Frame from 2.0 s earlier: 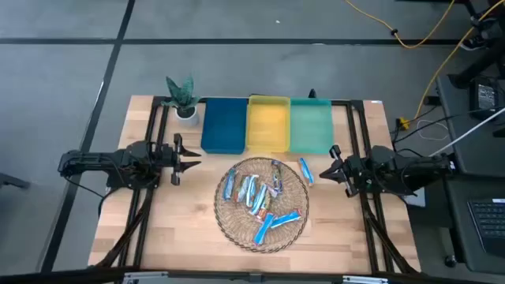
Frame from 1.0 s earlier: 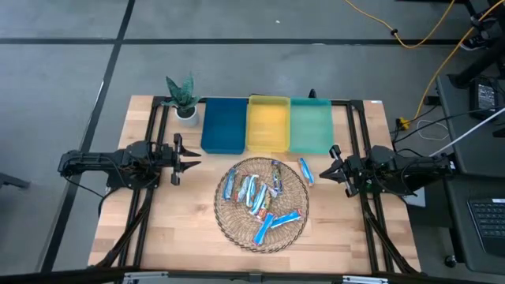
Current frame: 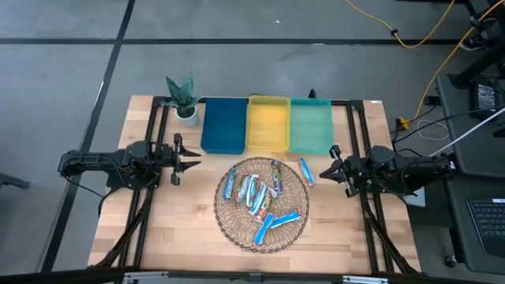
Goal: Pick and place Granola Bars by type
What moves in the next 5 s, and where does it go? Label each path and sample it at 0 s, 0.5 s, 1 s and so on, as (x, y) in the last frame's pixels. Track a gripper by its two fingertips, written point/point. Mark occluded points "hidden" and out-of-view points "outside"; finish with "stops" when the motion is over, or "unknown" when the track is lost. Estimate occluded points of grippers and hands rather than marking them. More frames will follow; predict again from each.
robot's left gripper: (202, 156)/(201, 162) (202, 156)/(201, 162) (202, 156)/(201, 162) (202, 156)/(201, 162) (201, 150)/(201, 155) (196, 139)/(198, 144) (193, 131)/(195, 136) (193, 131)/(195, 135) (194, 132)/(196, 137) stops
robot's right gripper: (319, 177)/(319, 176) (319, 177)/(319, 176) (319, 177)/(319, 176) (319, 177)/(319, 176) (319, 175)/(319, 174) (325, 150)/(325, 149) (329, 141)/(329, 138) (321, 142)/(323, 129) (308, 159)/(312, 150) (306, 167)/(315, 162) (304, 171)/(316, 166)

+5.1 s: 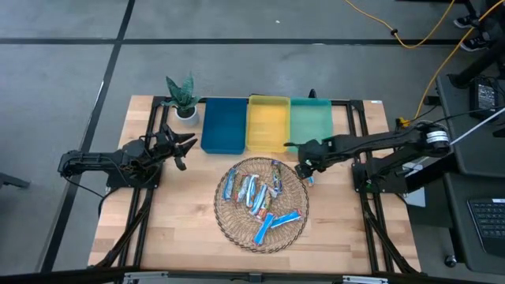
small blue granola bar: (305, 171) (305, 171) (306, 172) (307, 171) (308, 169) (290, 133) (291, 122) (291, 101) (287, 85) (280, 89) (272, 106)
robot's right gripper: (304, 172)/(315, 167) (299, 176)/(310, 169) (300, 177)/(308, 172) (303, 174)/(307, 172) (303, 169)/(306, 167) (292, 151)/(294, 147) (288, 126)/(290, 122) (285, 107)/(287, 103) (285, 89)/(287, 86) (278, 100)/(279, 97) (271, 110)/(273, 107)

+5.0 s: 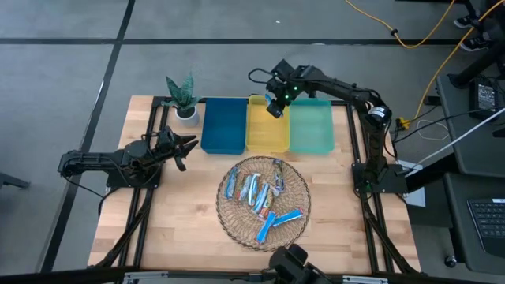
small blue granola bar: (272, 106) (275, 116) (277, 121) (275, 123) stops
robot's right gripper: (271, 110)/(273, 107) (273, 121)/(276, 119) (275, 125)/(277, 123) (274, 126)/(277, 124) (271, 130)/(275, 125) (267, 132)/(272, 126) (270, 134)/(275, 127) (284, 142)/(291, 135) (285, 153)/(293, 146) (279, 156)/(287, 149) (276, 161)/(286, 153)

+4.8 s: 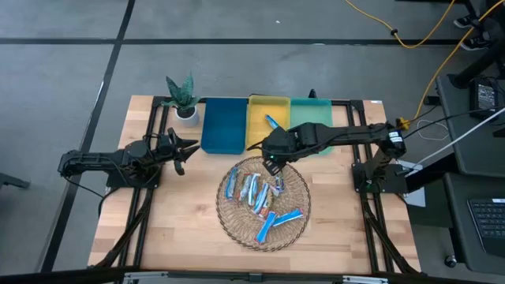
purple and silver granola bar: (279, 175) (279, 175) (279, 175) (279, 175) (279, 175) (276, 173) (272, 163) hidden (280, 115) (297, 105) (319, 95)
robot's right gripper: (277, 159)/(285, 152) (283, 171)/(297, 162) (273, 182)/(287, 175) (273, 182)/(287, 177) (276, 180)/(284, 177) (273, 179)/(276, 177) (270, 171)/(273, 169) (275, 145)/(279, 143) (279, 138)/(282, 136) (301, 100)/(305, 98) (323, 99)/(326, 97)

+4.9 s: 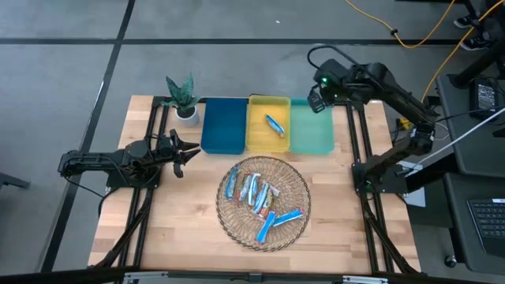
purple and silver granola bar: (320, 92) (316, 108) (311, 123) (311, 126) (311, 128) stops
robot's right gripper: (325, 95)/(328, 94) (304, 116)/(306, 114) (311, 127)/(314, 125) (310, 129)/(312, 128) (309, 128)/(313, 126) (306, 128)/(313, 123) (298, 130)/(304, 123) (284, 143)/(288, 135) (280, 175)/(281, 165) (281, 204)/(281, 192) (286, 218)/(288, 206)

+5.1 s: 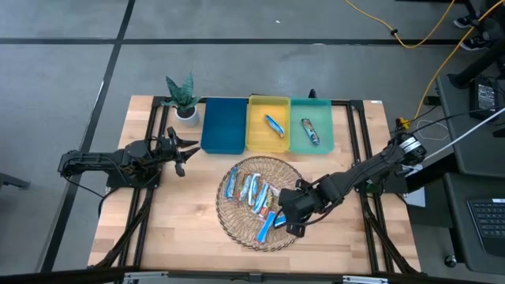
long bright blue granola bar: (287, 217) (287, 217) hidden hidden hidden hidden hidden hidden hidden (239, 149) (236, 138)
robot's left gripper: (199, 143)/(200, 148) (199, 143)/(200, 148) (199, 143)/(200, 148) (199, 143)/(200, 148) (199, 143)/(200, 148) (199, 143)/(200, 148) (199, 143)/(200, 148) (199, 143)/(200, 148) (199, 142)/(200, 147) (198, 139)/(198, 142) (196, 136)/(197, 138)
robot's right gripper: (287, 218)/(289, 207) (288, 220)/(292, 203) (289, 224)/(292, 206) (290, 223)/(292, 208) (290, 219)/(291, 212) (296, 217)/(297, 214) (293, 214)/(293, 212) (277, 201)/(278, 198) (257, 174)/(258, 172) (249, 158)/(249, 156) (234, 138)/(234, 136)

